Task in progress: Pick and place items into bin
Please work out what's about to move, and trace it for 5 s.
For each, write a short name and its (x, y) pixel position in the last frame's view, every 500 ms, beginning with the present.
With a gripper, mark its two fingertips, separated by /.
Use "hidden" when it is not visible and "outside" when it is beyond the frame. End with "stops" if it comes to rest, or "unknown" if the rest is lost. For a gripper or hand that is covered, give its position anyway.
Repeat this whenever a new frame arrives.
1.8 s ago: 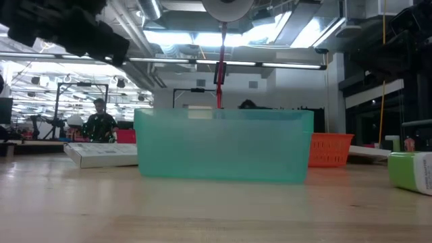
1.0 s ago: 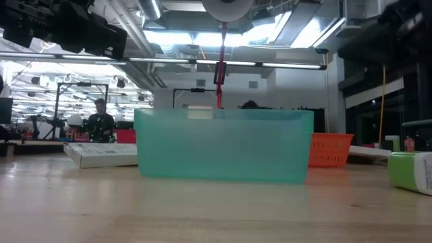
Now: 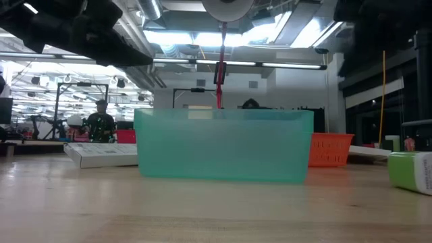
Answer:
robot's left gripper: (152, 61)/(152, 61) (152, 62)/(152, 62) (152, 62)/(152, 62) (152, 62)/(152, 62) (152, 62)/(152, 62) (149, 70)/(149, 70) (149, 71)/(149, 71) (143, 87)/(143, 87) (141, 90)/(141, 90) stops
robot's right gripper: (342, 76)/(342, 76) (377, 98)/(377, 98) (380, 104)/(380, 104) (379, 104)/(377, 103) (376, 106)/(376, 105) (376, 129)/(373, 121) (364, 133)/(363, 122) (361, 131)/(361, 119) (366, 148)/(365, 135) (360, 154)/(359, 142) (363, 160)/(361, 147)

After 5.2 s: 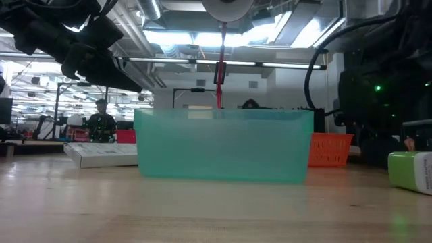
flat white cardboard box: (370, 154) (370, 154) hidden hidden hidden (354, 125) (347, 108) (323, 81) (293, 61) (255, 55) (235, 70)
robot's left gripper: (141, 90)/(141, 90) (141, 90)/(141, 90) (141, 90)/(141, 90) (141, 90)/(141, 90) (141, 90)/(141, 90) (141, 90)/(141, 90) (141, 90)/(141, 90) (142, 88)/(141, 88) (144, 81)/(144, 81) stops
robot's right gripper: (363, 161)/(362, 147) (361, 157)/(361, 146) (363, 158)/(363, 146) (363, 152)/(363, 150) (362, 141)/(362, 140) (359, 118)/(359, 117) (348, 100)/(349, 100) (327, 70)/(327, 69) (298, 50)/(298, 50) (268, 44)/(268, 44) (243, 56)/(243, 55)

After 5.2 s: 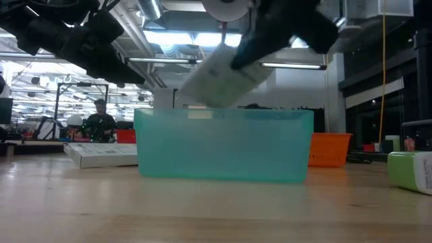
flat white cardboard box: (226, 77) (232, 107) (235, 127) (236, 136) hidden hidden hidden hidden hidden hidden hidden
robot's left gripper: (144, 81)/(144, 81) (144, 81)/(144, 81) (144, 81)/(144, 81) (144, 81)/(144, 81) (144, 81)/(144, 81) (144, 81)/(144, 81) (141, 78)/(141, 78) (143, 75)/(143, 75) stops
robot's right gripper: (234, 70)/(234, 69) (239, 110)/(239, 108) (240, 118)/(240, 112) (240, 124)/(239, 118) (246, 111)/(245, 103) (275, 60)/(274, 60) (339, 60)/(339, 60) (380, 52)/(380, 52) outside outside outside

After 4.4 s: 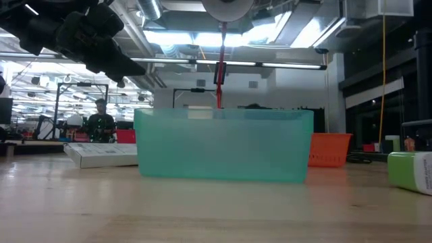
bundled white cable: hidden hidden hidden hidden hidden hidden hidden hidden hidden (429, 70) (391, 72)
robot's right gripper: outside outside outside outside outside outside outside outside outside outside (372, 63)/(372, 64)

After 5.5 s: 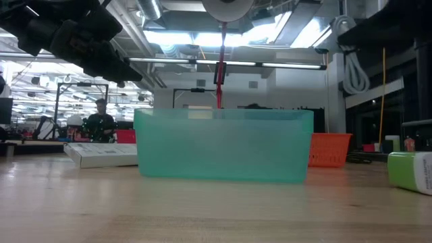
bundled white cable: (351, 55) (337, 48) (319, 58) (307, 66) (298, 76) (300, 93) (302, 111) (308, 125) (311, 130) hidden hidden
robot's left gripper: (141, 78)/(141, 78) (140, 79)/(140, 79) (140, 80)/(140, 80) (138, 83)/(138, 83) (133, 91)/(133, 90) stops
robot's right gripper: (339, 43)/(339, 43) (328, 35)/(328, 35) (313, 48)/(313, 48) (301, 59)/(301, 59) (298, 73)/(298, 73) (297, 88)/(297, 88) (294, 106)/(294, 106) (298, 120)/(298, 120) (298, 122)/(300, 122) (295, 118)/(297, 118) (276, 84)/(276, 84)

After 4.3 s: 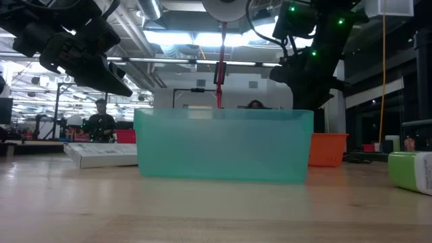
robot's left gripper: (131, 94)/(131, 94) (131, 93)/(131, 93) (131, 93)/(131, 93) (131, 91)/(126, 85) (113, 97)/(105, 83) (103, 103)/(101, 87) (90, 132)/(92, 115) (81, 146)/(84, 129) (77, 155)/(83, 139) (78, 158)/(84, 141) (80, 162)/(86, 144)
robot's right gripper: (297, 122)/(301, 122) (280, 99)/(280, 99) (276, 87)/(276, 87) (273, 92)/(273, 92) (273, 82)/(273, 82) (282, 96)/(282, 96) (284, 96)/(284, 96) stops

